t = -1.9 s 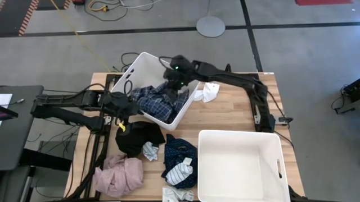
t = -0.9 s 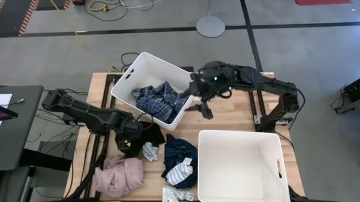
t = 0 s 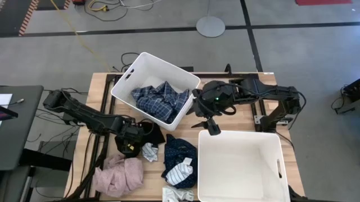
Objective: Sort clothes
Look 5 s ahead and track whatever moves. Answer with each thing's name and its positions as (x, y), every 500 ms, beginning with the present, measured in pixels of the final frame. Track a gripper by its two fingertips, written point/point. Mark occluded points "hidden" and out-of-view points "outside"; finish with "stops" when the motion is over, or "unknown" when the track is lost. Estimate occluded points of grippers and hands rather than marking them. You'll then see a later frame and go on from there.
black garment: (139, 137) (142, 135) (143, 128) (145, 122) (148, 118) (152, 114) (154, 105) (155, 97) (156, 91) (157, 85) (157, 80)
robot's left gripper: (134, 138)/(134, 139) (142, 133)/(142, 135) (146, 124)/(146, 126) (145, 107)/(146, 109) (147, 106)/(147, 108) (150, 104)/(151, 107) (149, 92)/(150, 95) (146, 84)/(147, 86) (149, 87)/(150, 90) (150, 89)/(151, 92) (151, 74)/(152, 76)
robot's right gripper: (192, 128)/(187, 115) (194, 129)/(190, 116) (194, 137)/(188, 124) (178, 140)/(174, 128) (173, 137)/(170, 124) (172, 135)/(171, 122) (172, 132)/(172, 119) (170, 126)/(170, 113) (163, 110)/(164, 100) (163, 86)/(163, 86) (166, 75)/(166, 75)

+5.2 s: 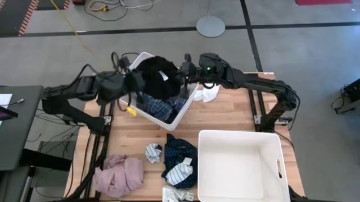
black garment: (157, 78) (160, 87) (161, 94) (162, 100) (161, 103) stops
robot's left gripper: (151, 71)/(152, 73) (153, 76)/(154, 78) (157, 83)/(158, 89) (155, 80)/(157, 90) (149, 76)/(151, 86) (146, 100)/(145, 111) (149, 137)/(146, 148) (148, 148)/(145, 158) (147, 151)/(143, 161) (150, 152)/(147, 161) (150, 154)/(150, 155)
robot's right gripper: (166, 77)/(166, 77) (162, 89)/(162, 89) (167, 94)/(167, 92) (174, 102)/(176, 96) (175, 96)/(176, 87) (180, 117)/(178, 107) (188, 131)/(185, 121) (190, 136)/(186, 126) (191, 138)/(187, 128) stops

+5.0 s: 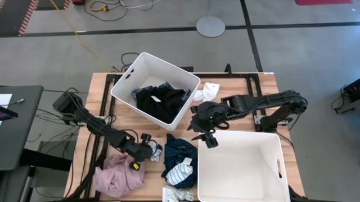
striped sock: (155, 152) (156, 151) (159, 136) (163, 131) (164, 127) (164, 125) (169, 118) (181, 115) (207, 132) (229, 146) (243, 155)
robot's left gripper: (150, 154)/(150, 155) (152, 147)/(152, 148) (153, 132)/(153, 132) (158, 126)/(158, 126) (159, 123)/(159, 123) (158, 123)/(158, 123) (157, 123)/(157, 128) (156, 127)/(153, 137) (152, 135)/(149, 146) (151, 138)/(147, 149) (154, 143)/(151, 154)
robot's right gripper: (192, 141)/(187, 131) (190, 141)/(186, 131) (180, 139)/(175, 128) (174, 135)/(169, 124) (167, 130)/(164, 119) (168, 127)/(167, 123) (171, 113)/(171, 113) (184, 104)/(184, 104) (210, 123)/(210, 123) (232, 138)/(232, 138) (243, 147)/(243, 147)

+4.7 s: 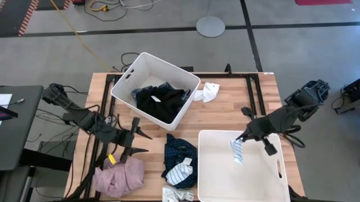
striped sock: (237, 150) (245, 158) (247, 163) hidden hidden hidden hidden (223, 181) stops
robot's left gripper: (152, 140)/(149, 150) (154, 144)/(150, 155) (155, 145)/(151, 155) (161, 151)/(158, 161) (168, 158)/(164, 168) (173, 168)/(169, 178) (181, 165)/(178, 174) (182, 165)/(180, 172) (183, 168)/(181, 172) (182, 170)/(181, 174) (183, 170)/(180, 175)
robot's right gripper: (237, 142)/(237, 142) (244, 150)/(244, 150) (249, 154)/(249, 154) (248, 164)/(248, 164) (241, 174)/(241, 173) (238, 180)/(238, 174) (235, 183)/(237, 170) (233, 183)/(236, 169) (232, 183)/(234, 169) stops

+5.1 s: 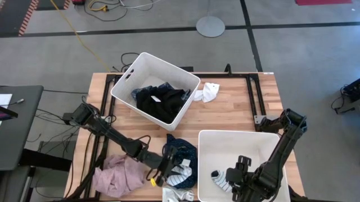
striped sock with tag: (179, 174) (179, 174) (183, 176) (182, 176) (177, 169) (175, 172) (172, 174) (170, 176) (172, 176) (174, 176) (184, 174)
robot's left gripper: (183, 169)/(181, 174) (183, 170)/(181, 175) (188, 174)/(186, 178) (185, 175)/(185, 175) (175, 173)/(175, 173) (166, 181)/(166, 181) (165, 181)/(165, 181) (167, 179)/(167, 179) (167, 179)/(167, 179) (168, 177)/(168, 178) (160, 165)/(156, 174)
robot's right gripper: (231, 185)/(233, 171) (230, 186)/(233, 172) (230, 186)/(232, 173) (229, 186)/(232, 173) (224, 186)/(225, 171) (202, 189)/(201, 170) (182, 184)/(180, 166) (177, 185)/(174, 170) (175, 180)/(173, 172) (174, 179)/(174, 179) (188, 175)/(188, 174)

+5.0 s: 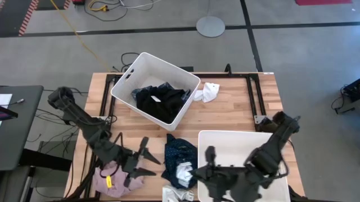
striped sock with tag: (184, 174) (218, 171) (220, 173) (221, 174) (222, 168) (221, 168) (215, 163) (209, 156) stops
robot's left gripper: (160, 165)/(156, 174) (149, 165)/(146, 174) (150, 171)/(146, 179) (148, 173)/(144, 181) (147, 175)/(143, 183) (147, 175)/(143, 183) (147, 175)/(143, 183) (147, 178)/(142, 186) (153, 191)/(147, 198) (159, 200)/outside (155, 180)/(151, 188)
robot's right gripper: (188, 175)/(188, 174) (219, 167)/(219, 167) (227, 176)/(227, 176) (223, 171)/(223, 171) (223, 166)/(223, 165) (224, 166)/(224, 164) (224, 169)/(225, 160) (220, 167)/(222, 156) (213, 165)/(215, 154) (205, 171)/(206, 159) (203, 177)/(203, 165)

